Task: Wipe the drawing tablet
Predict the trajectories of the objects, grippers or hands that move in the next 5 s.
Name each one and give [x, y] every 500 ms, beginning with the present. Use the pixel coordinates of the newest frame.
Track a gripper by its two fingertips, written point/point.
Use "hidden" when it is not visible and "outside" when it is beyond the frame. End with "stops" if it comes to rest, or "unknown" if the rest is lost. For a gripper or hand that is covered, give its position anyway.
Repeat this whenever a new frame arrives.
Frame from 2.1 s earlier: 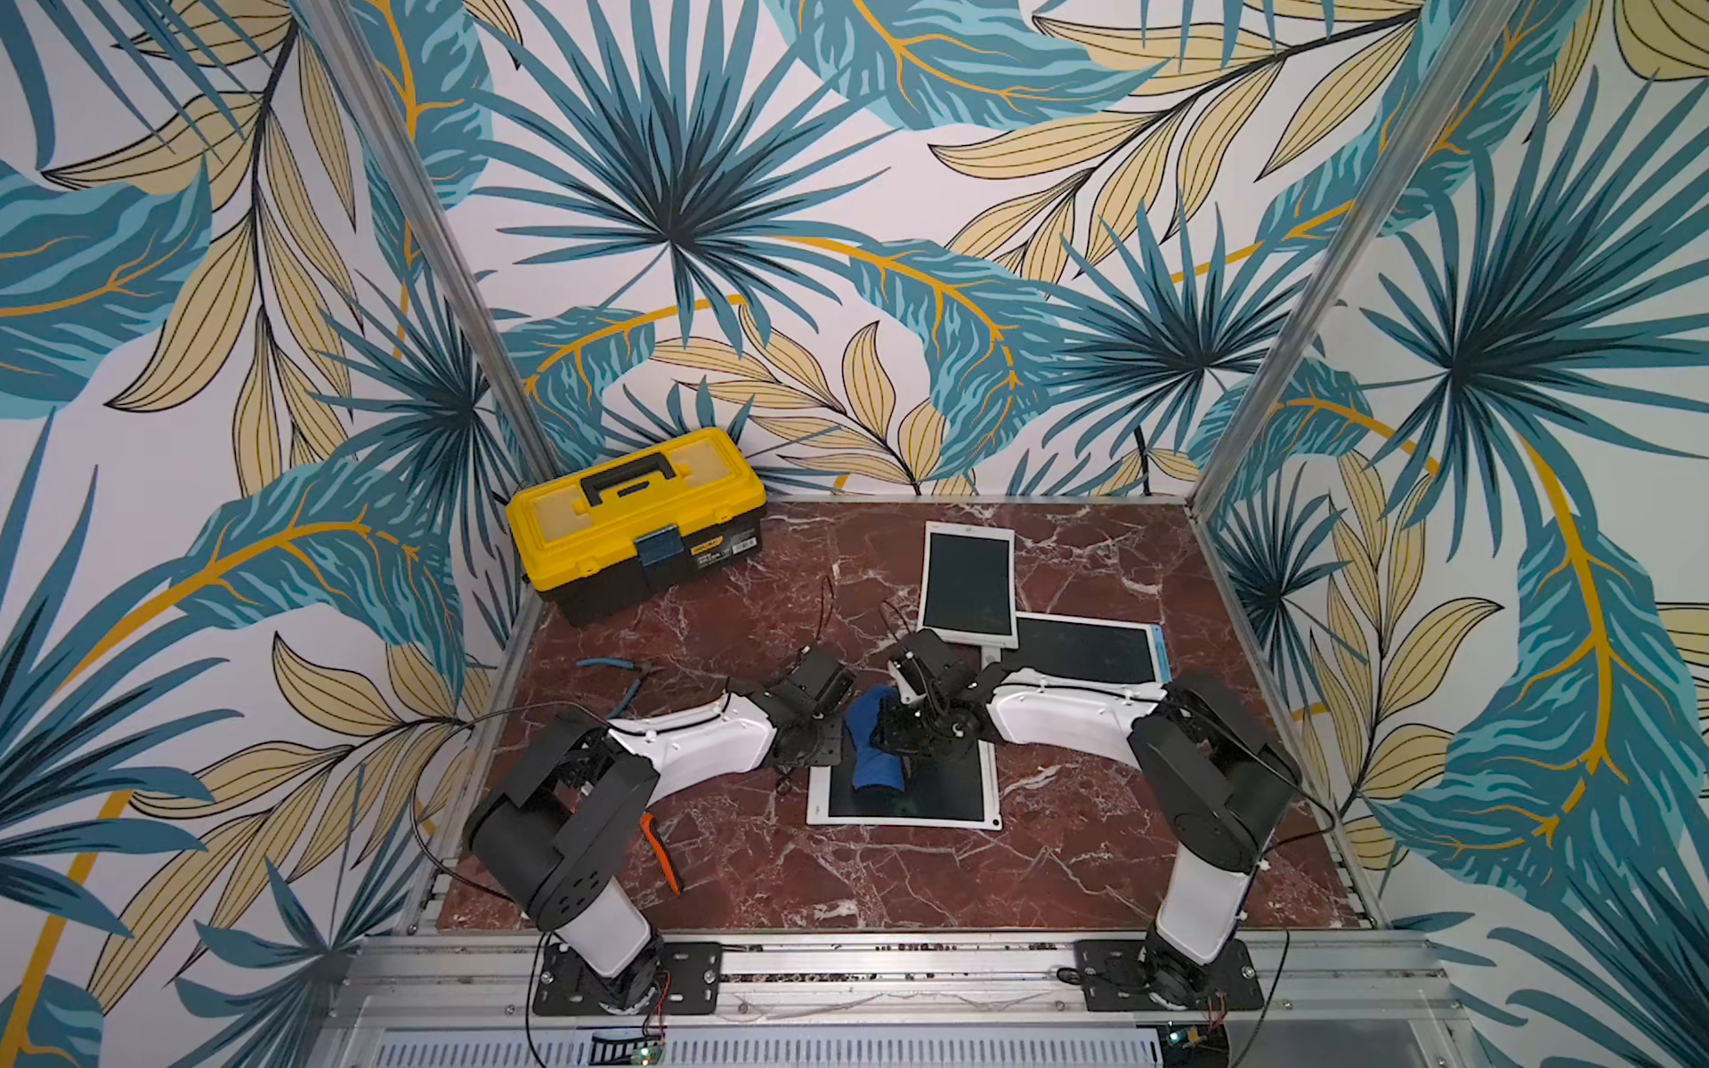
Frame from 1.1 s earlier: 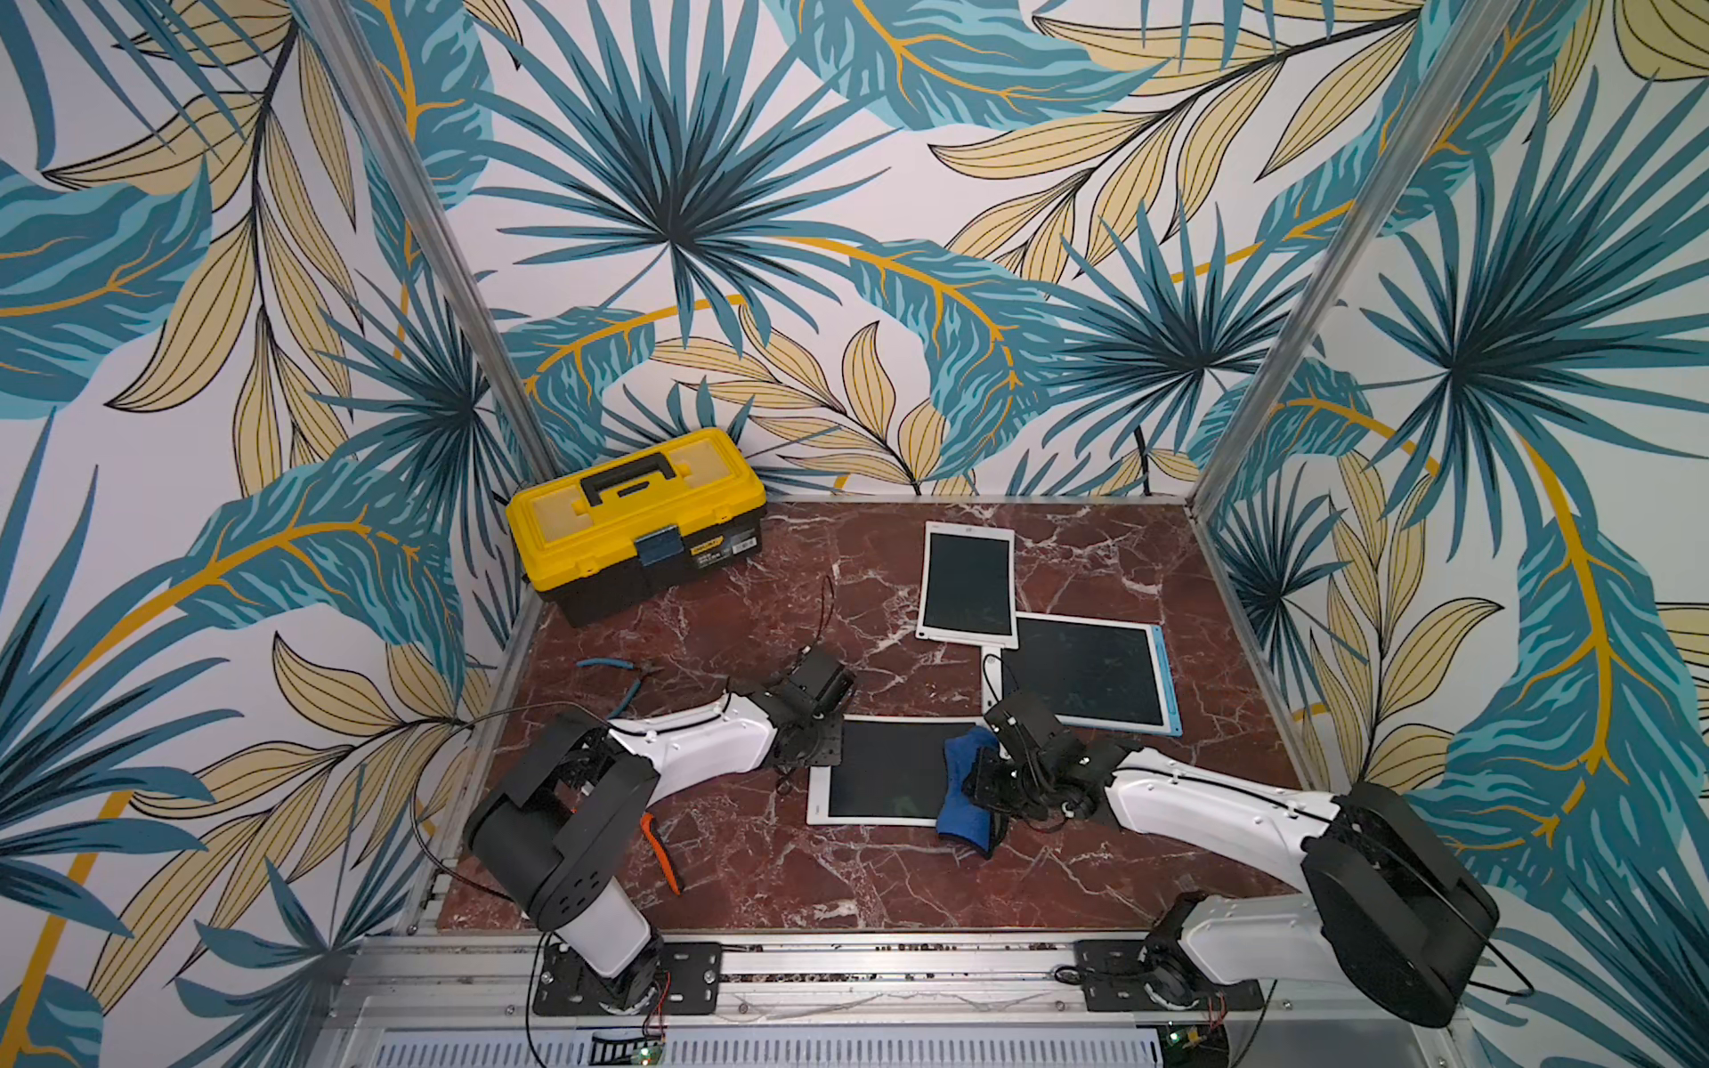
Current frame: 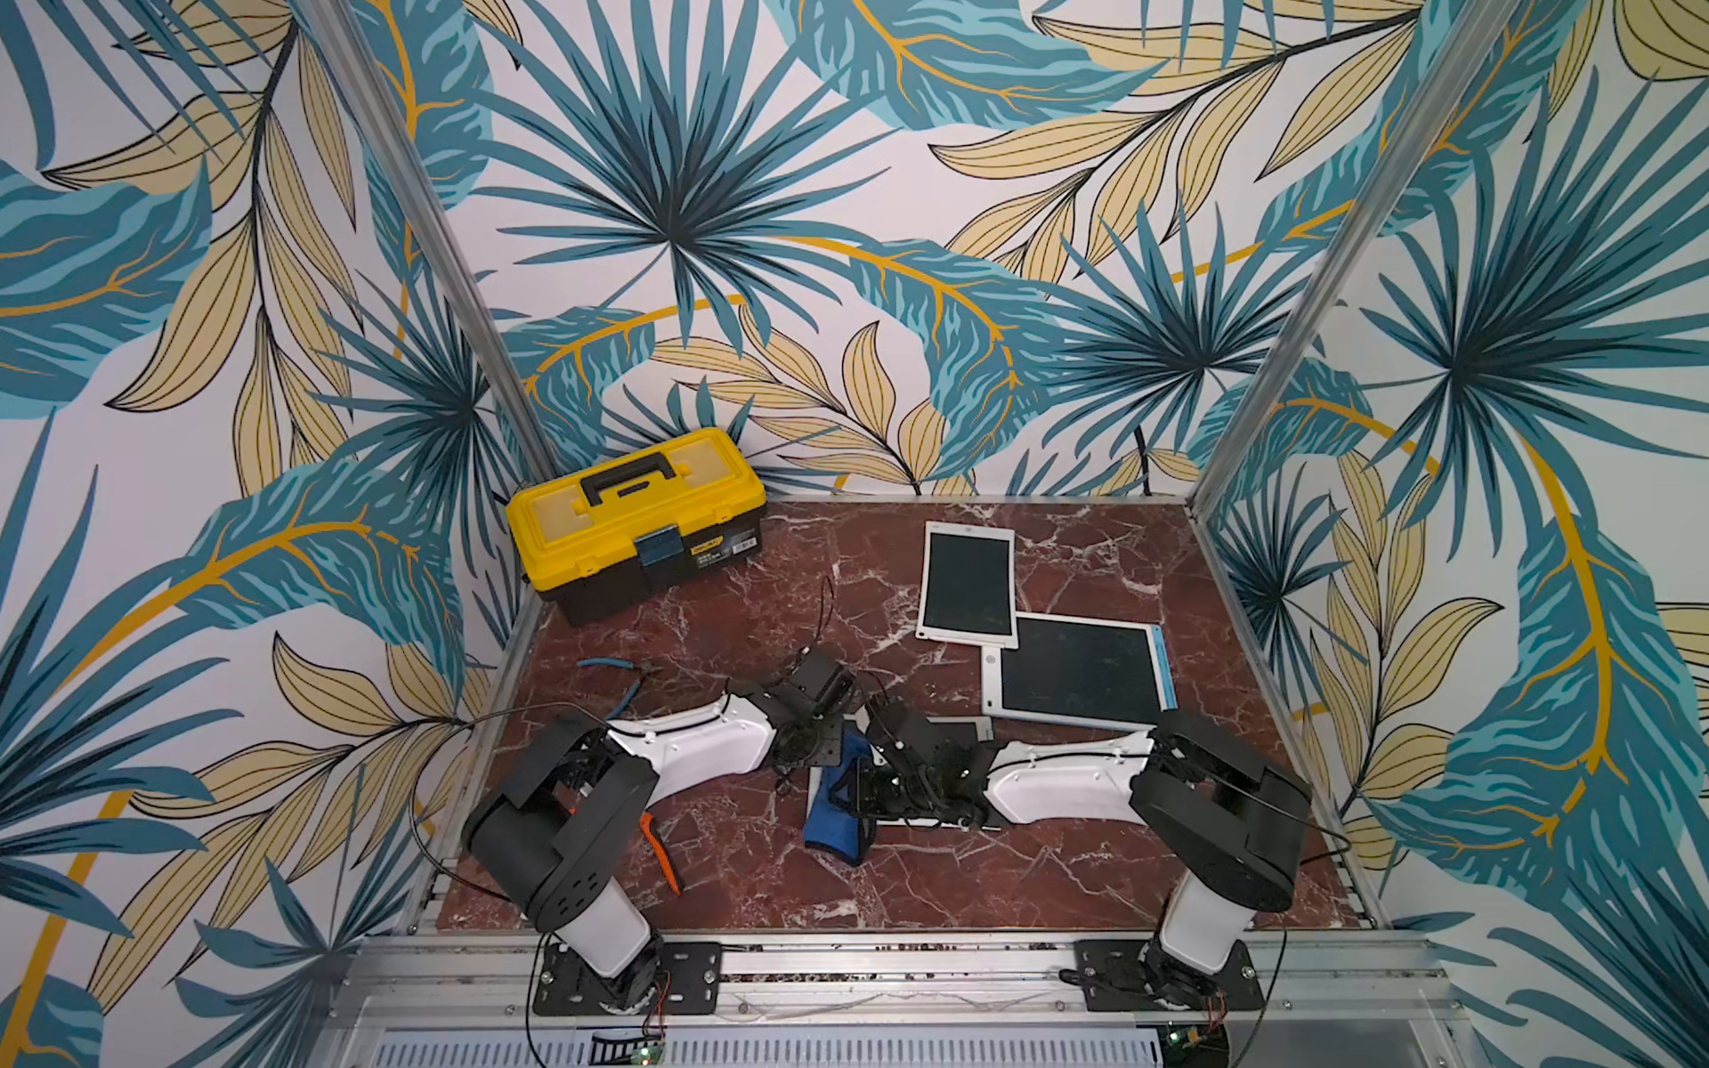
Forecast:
white-framed drawing tablet: [903, 772] [903, 772] [903, 772] [901, 771] [899, 770] [886, 766] [850, 764] [833, 763] stops
blue cloth: [841, 796] [903, 790] [993, 810] [1018, 808] [1001, 800] [977, 795] [939, 799] [929, 789] [935, 780] [921, 769] [919, 769]
robot's left gripper: [810, 748]/[824, 749] [811, 748]/[824, 748] [812, 747]/[825, 747] [812, 747]/[825, 747] [812, 747]/[825, 747] [801, 742]/[815, 743] [804, 742]/[817, 743] [818, 744]/[831, 745] [758, 748]/[792, 736] [735, 757]/[769, 743] [743, 750]/[774, 738]
robot's right gripper: [834, 799]/[847, 800] [897, 787]/[906, 793] [1010, 811]/[1026, 819] [1004, 759]/[1021, 764] [981, 776]/[997, 779] [963, 772]/[979, 773] [915, 783]/[932, 784] [922, 794]/[937, 795] [923, 770]/[939, 771] [910, 761]/[925, 762] [907, 765]/[922, 765]

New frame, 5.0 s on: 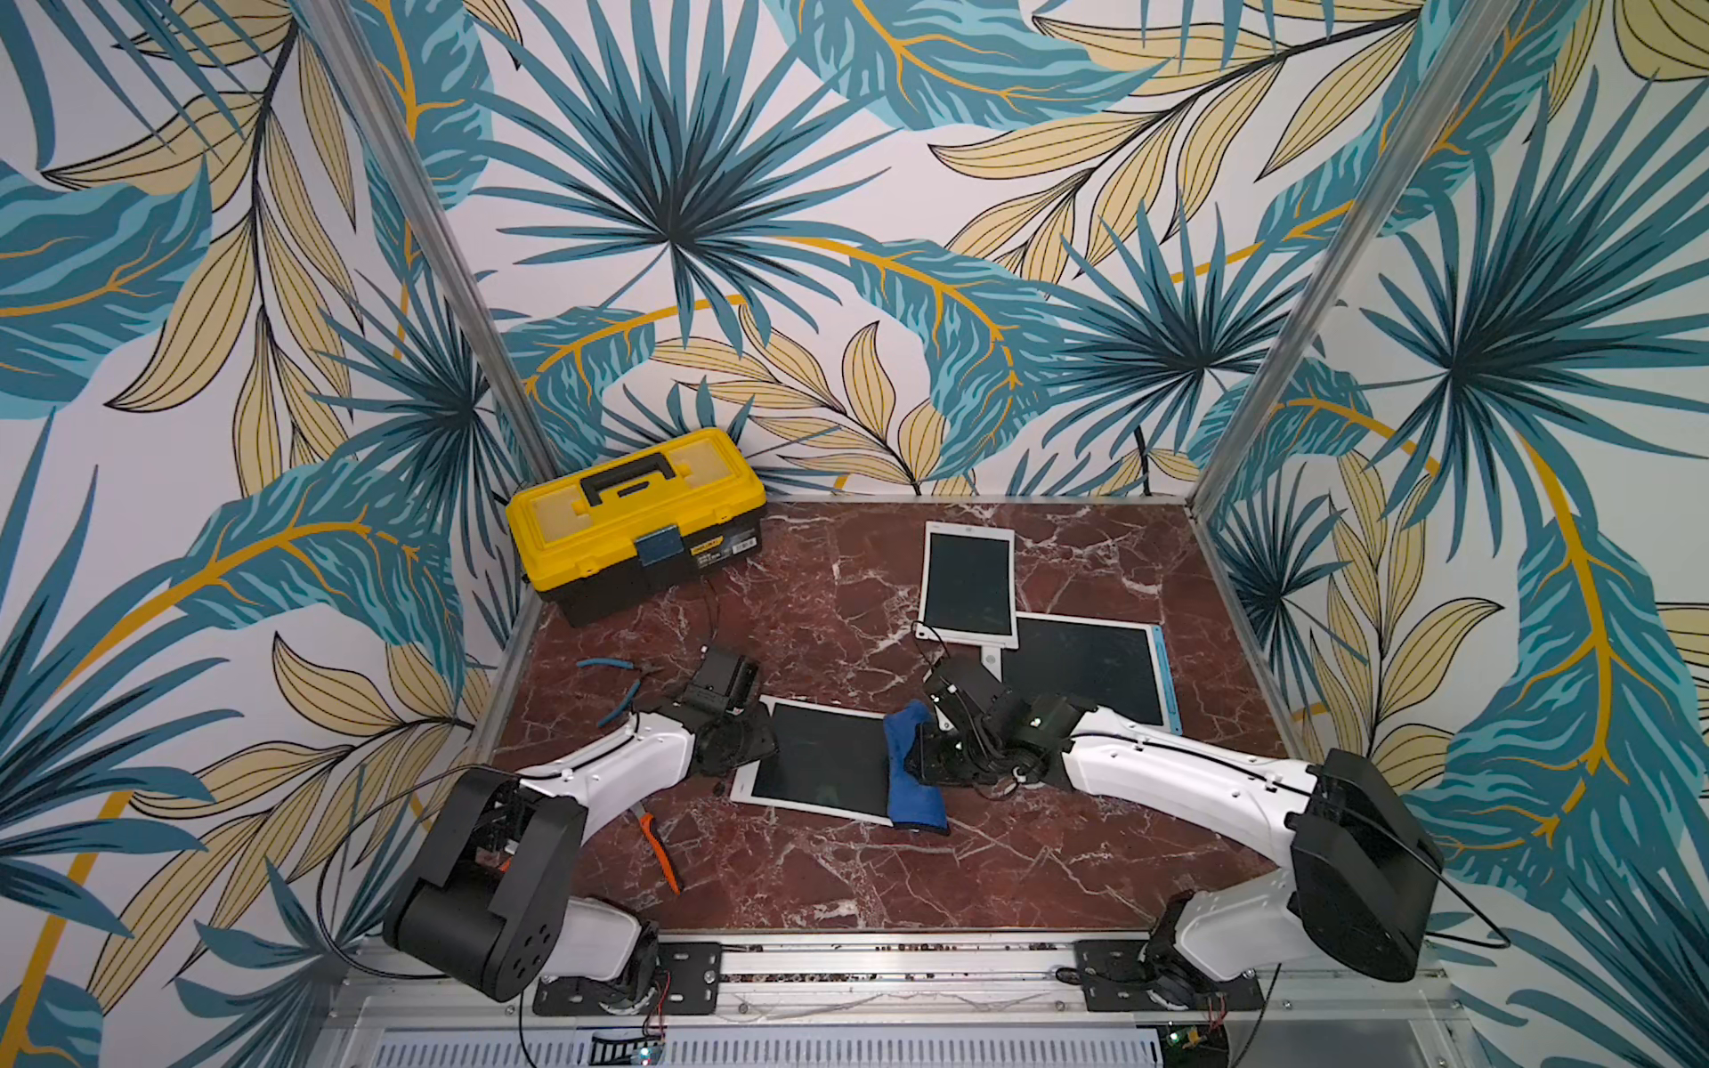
white-framed drawing tablet: [828, 761] [873, 764] [884, 761] stops
blue cloth: [919, 769] [927, 777] [879, 761] [865, 756] [928, 779] [908, 790] [876, 779] [915, 768] [871, 734] [833, 761] [905, 785]
robot's left gripper: [743, 750]/[774, 738] [786, 756]/[814, 747] [794, 745]/[819, 737] [800, 732]/[825, 725] stops
robot's right gripper: [907, 765]/[922, 765] [916, 775]/[932, 775] [867, 761]/[882, 762] [852, 752]/[867, 753] [929, 770]/[945, 773] [920, 789]/[936, 790] [839, 780]/[854, 781] [942, 764]/[957, 768] [867, 731]/[880, 735] [830, 756]/[843, 760] [900, 780]/[914, 785]

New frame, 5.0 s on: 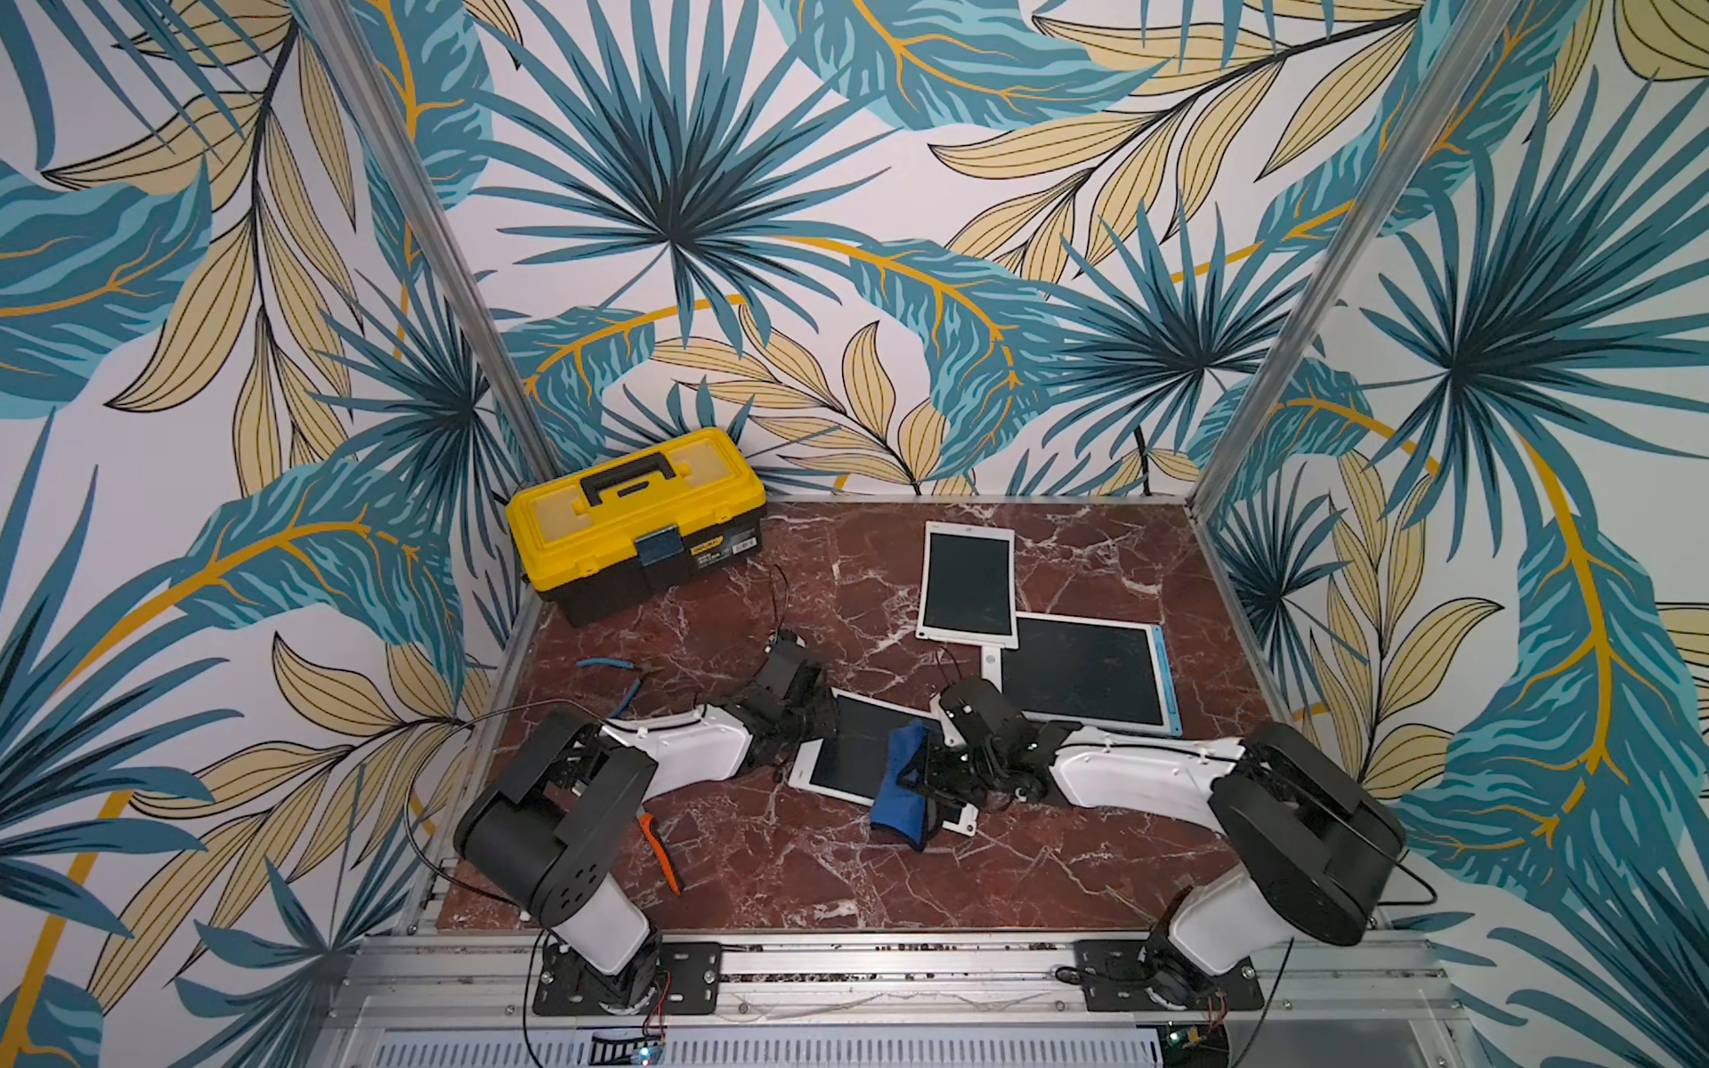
blue cloth: [905, 785] [996, 785] [1055, 833] [1050, 828] [1043, 809] stops
robot's right gripper: [900, 780]/[914, 785] [991, 773]/[1007, 778] [1050, 805]/[1085, 815] [1014, 774]/[1044, 783] [1040, 748]/[1073, 755] [1003, 800]/[1033, 808] [957, 783]/[985, 791] [947, 751]/[969, 763] [925, 757]/[940, 768] [931, 740]/[946, 748] [933, 736]/[943, 740]

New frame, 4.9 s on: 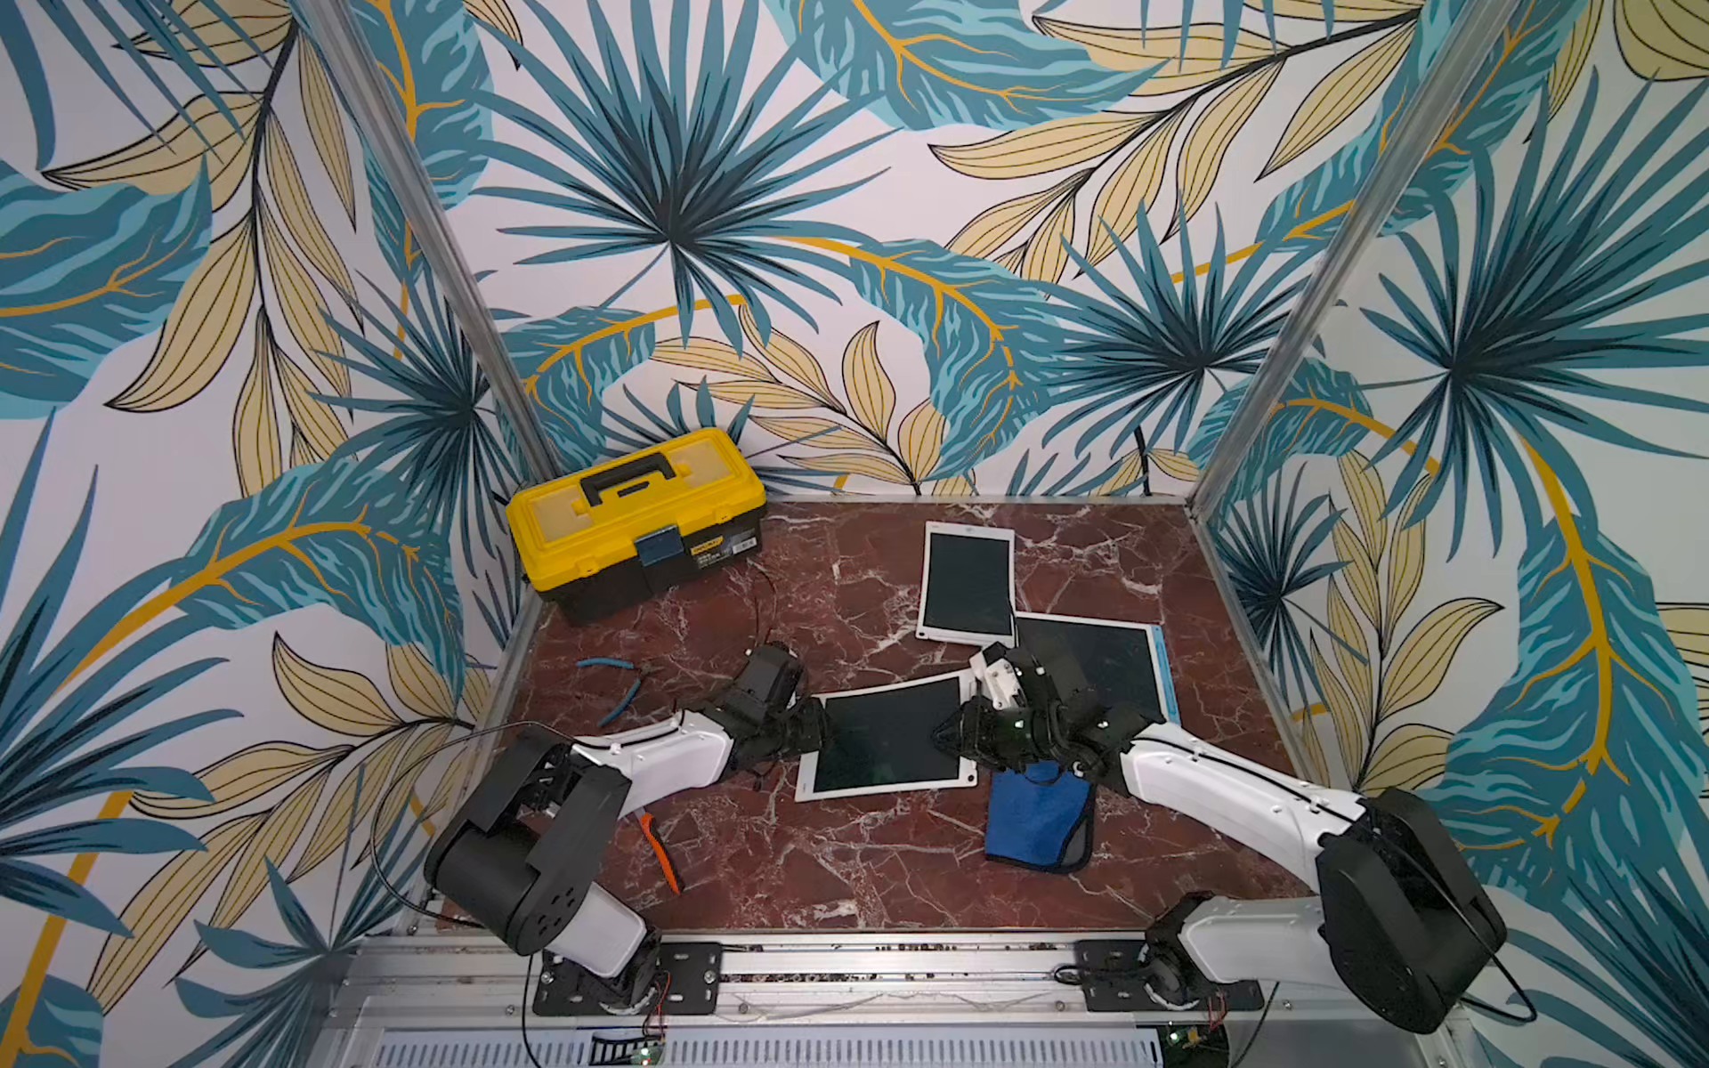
robot's left gripper: [803, 738]/[830, 731] [801, 753]/[828, 747] [823, 704]/[854, 715] [830, 703]/[863, 722] [772, 736]/[801, 729] [776, 736]/[802, 728] [776, 720]/[800, 712] [783, 718]/[807, 710] [785, 730]/[810, 723] [843, 709]/[870, 718] [906, 765]/[920, 792]
robot's right gripper: [930, 737]/[942, 742] [936, 729]/[943, 732] [949, 696]/[956, 698] [948, 706]/[964, 710] [951, 755]/[985, 764] [933, 737]/[961, 748] [915, 727]/[936, 740] [911, 731]/[920, 737] [917, 704]/[920, 706] [933, 700]/[936, 702] [936, 690]/[940, 692]

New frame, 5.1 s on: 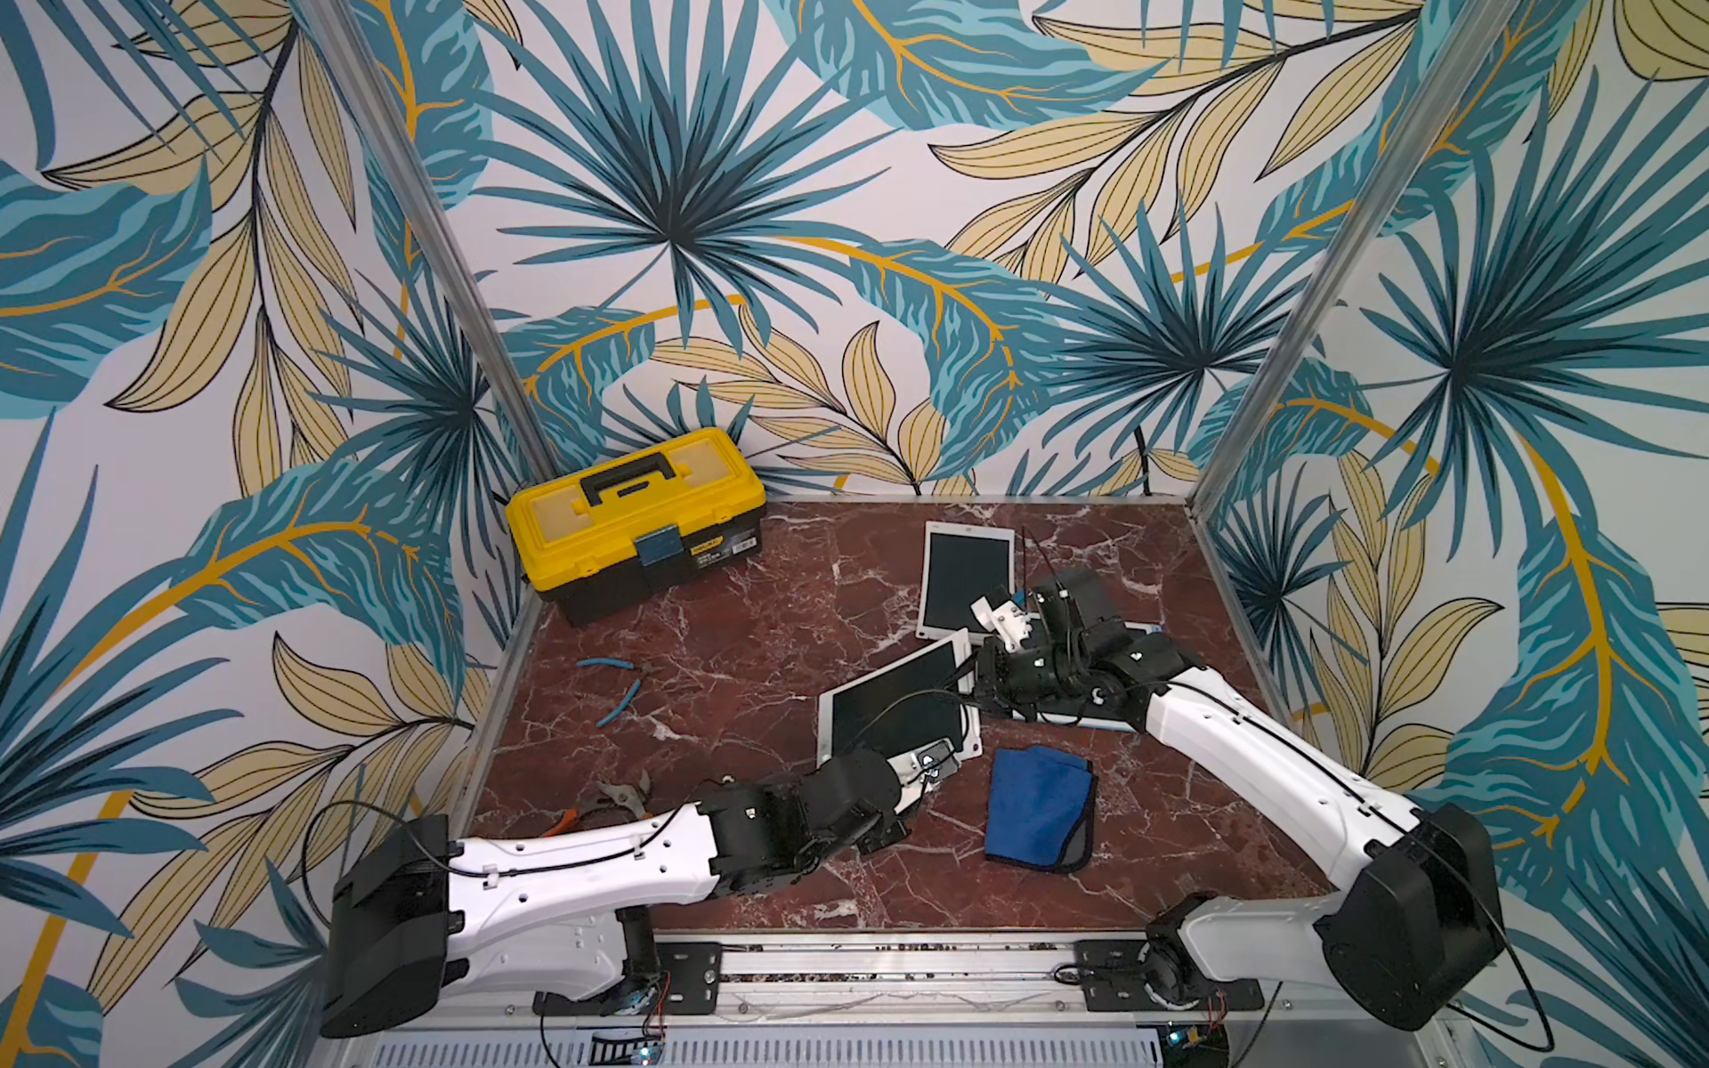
white-framed drawing tablet: [897, 710] [889, 716] [879, 726] [849, 667] [808, 696] [810, 725] [814, 745] [824, 732] [834, 718] stops
robot's left gripper: [902, 756]/[916, 780] [895, 741]/[906, 760] [886, 734]/[887, 735] [830, 697]/[831, 698] [797, 744]/[798, 744] [782, 755]/[782, 754] [792, 783]/[794, 761] [798, 777]/[809, 745] [813, 758]/[831, 734] [765, 686]/[785, 670] [811, 617]/[833, 608]
robot's right gripper: [935, 691]/[939, 694] [932, 692]/[936, 695] [922, 678]/[938, 698] [1011, 631]/[1039, 642] [1005, 671]/[1035, 683] [1000, 678]/[1029, 691] [996, 691]/[1025, 704] [1005, 729]/[1061, 756] [1010, 760]/[1068, 792] [990, 774]/[1053, 797] [995, 778]/[1050, 801]

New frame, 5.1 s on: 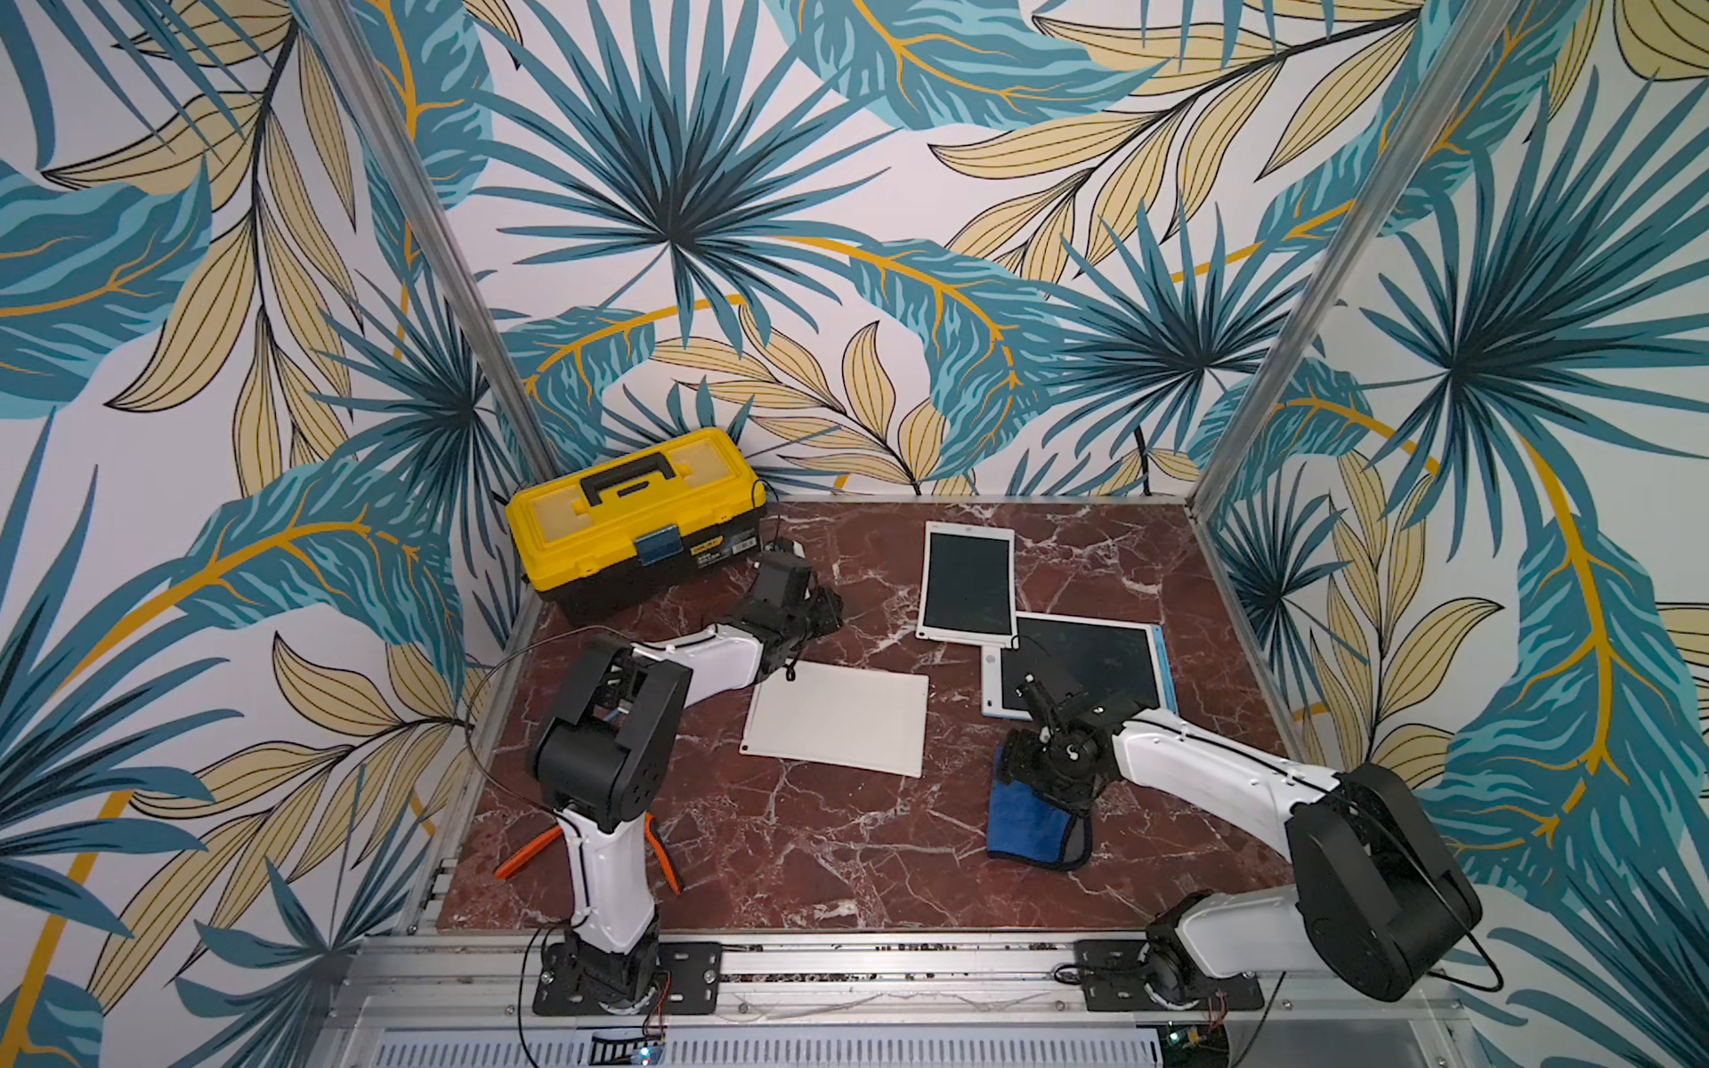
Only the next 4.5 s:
white-framed drawing tablet: [836, 716] [836, 716] [845, 734] [865, 776] [871, 785] [871, 785] [875, 785] [880, 785] [888, 779] [892, 774]
blue cloth: [1039, 809] [1031, 801] [1016, 789] [1005, 785] [1014, 800] [961, 780] [944, 767] [938, 765] [924, 769] [862, 778]
robot's left gripper: [817, 608]/[838, 601] [804, 636]/[825, 632] [805, 667]/[824, 664] [830, 722]/[847, 719] [776, 705]/[789, 701] [757, 773]/[757, 773] [773, 774]/[777, 772] [775, 780]/[785, 775] [787, 772]/[791, 771] [796, 767]/[799, 766]
robot's right gripper: [1000, 780]/[1048, 800] [997, 773]/[1040, 792] [993, 765]/[1019, 776] [992, 770]/[999, 772] [1017, 784]/[1022, 785] [949, 757]/[955, 758] [926, 737]/[933, 737] [923, 741]/[931, 742] [913, 747]/[921, 747] [827, 760]/[836, 760]

